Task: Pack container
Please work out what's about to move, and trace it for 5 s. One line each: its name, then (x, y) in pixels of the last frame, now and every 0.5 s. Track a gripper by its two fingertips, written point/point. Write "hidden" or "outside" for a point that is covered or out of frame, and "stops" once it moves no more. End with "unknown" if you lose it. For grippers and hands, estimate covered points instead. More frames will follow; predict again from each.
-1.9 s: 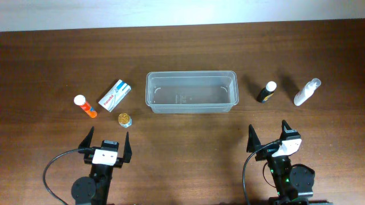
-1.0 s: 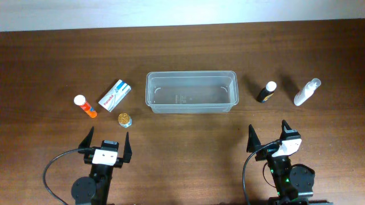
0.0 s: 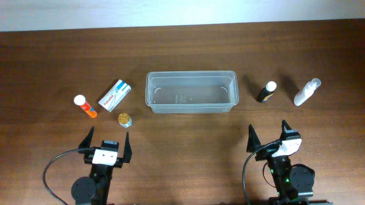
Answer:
robot's right gripper: (251, 125)/(279, 122) (251, 125)/(279, 122) (251, 125)/(279, 122) (251, 125)/(279, 122) (251, 125)/(279, 122) (251, 125)/(279, 122) (251, 125)/(279, 122) (251, 125)/(279, 122) (251, 125)/(279, 122) (251, 125)/(279, 122) (263, 121)/(292, 123)

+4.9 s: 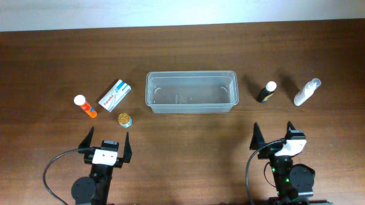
white spray bottle: (307, 92) (307, 92) (307, 92) (307, 92) (307, 92) (308, 90) (309, 87) (310, 84) (276, 75) (241, 66) (231, 76)
robot's right gripper: (258, 123)/(286, 123) (279, 100)/(312, 108) (292, 68)/(325, 77) (313, 75)/(341, 89) (301, 78)/(326, 89) (303, 83)/(315, 88) (305, 84)/(309, 86) (311, 74)/(315, 76) (287, 41)/(292, 42) (231, 50)/(237, 50) (227, 66)/(232, 66)

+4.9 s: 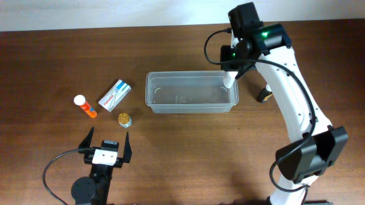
white spray bottle: (231, 75) (229, 81) (226, 86) stops
robot's right gripper: (227, 64)/(232, 64) (224, 77)/(230, 77) (221, 81)/(228, 82) (219, 80)/(229, 80) (219, 64)/(235, 64) (257, 67)/(276, 72) (262, 78)/(279, 86) (261, 88)/(274, 95) (265, 89)/(270, 91) (263, 86)/(274, 90) (265, 84)/(273, 87)

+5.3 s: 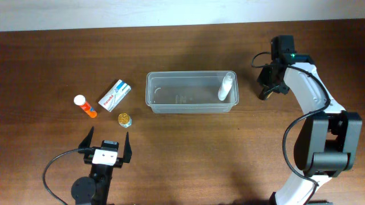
dark bottle with white cap: (268, 90) (271, 92) (271, 69) (229, 72) (220, 81) (220, 91) (221, 96) (222, 97) stops
robot's right gripper: (267, 84)/(272, 86) (269, 88)/(273, 90) (271, 60)/(276, 62) (226, 58)/(232, 58) (212, 78)/(219, 77) (215, 88)/(221, 86) (216, 94)/(222, 93) (218, 94)/(224, 93) (216, 95)/(228, 93) (218, 73)/(233, 71) (271, 56)/(303, 64)

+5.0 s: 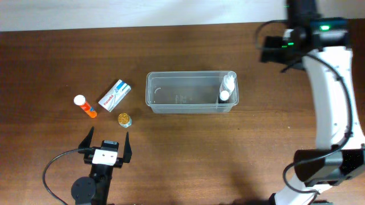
orange tube with white cap: (86, 106) (86, 106) (86, 106) (86, 106) (86, 106) (86, 106) (86, 106) (86, 106) (85, 104) (85, 101) (85, 97)
robot's left gripper: (95, 128)/(126, 133) (95, 128)/(126, 133) (94, 128)/(126, 133) (95, 126)/(127, 132) (66, 102)/(104, 105) (77, 86)/(102, 84) (70, 96)/(97, 90) (65, 103)/(92, 96) (65, 100)/(91, 94) (71, 101)/(89, 98) (77, 96)/(86, 94)
robot's right gripper: (271, 56)/(303, 64) (302, 57)/(333, 71) stops

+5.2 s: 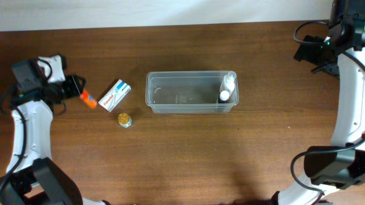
orange tube with white cap: (84, 96) (89, 76) (108, 68) (148, 61) (182, 73) (193, 77) (203, 81) (211, 83) (211, 85) (213, 86) (216, 87)
robot's left gripper: (77, 80)/(84, 78) (79, 62)/(85, 60) (94, 48)/(101, 47) (146, 44)/(152, 45) (185, 59)/(191, 61) (196, 63)/(202, 66) (204, 66)/(210, 68) (215, 68)/(222, 72) (215, 72)/(221, 75) (216, 73)/(222, 77) (219, 71)/(229, 78)

